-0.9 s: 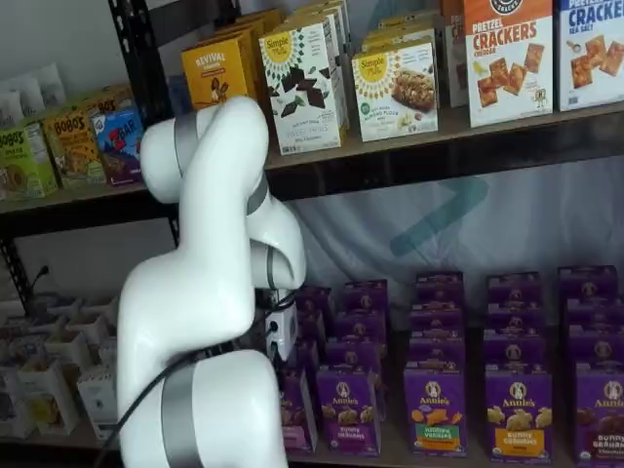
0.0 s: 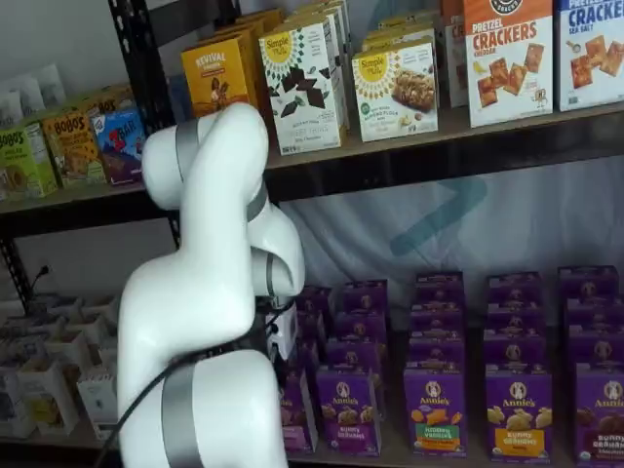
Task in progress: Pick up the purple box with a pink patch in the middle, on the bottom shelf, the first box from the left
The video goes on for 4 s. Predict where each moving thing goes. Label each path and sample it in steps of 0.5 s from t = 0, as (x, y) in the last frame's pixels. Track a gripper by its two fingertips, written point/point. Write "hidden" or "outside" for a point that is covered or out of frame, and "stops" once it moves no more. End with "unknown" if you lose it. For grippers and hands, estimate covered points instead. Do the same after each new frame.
gripper: (282, 383)/(292, 355) (282, 385)/(292, 356) (282, 392)/(292, 363) (284, 399)/(294, 371) (284, 402)/(293, 376) (285, 400)/(291, 380) (285, 399)/(290, 383) stops

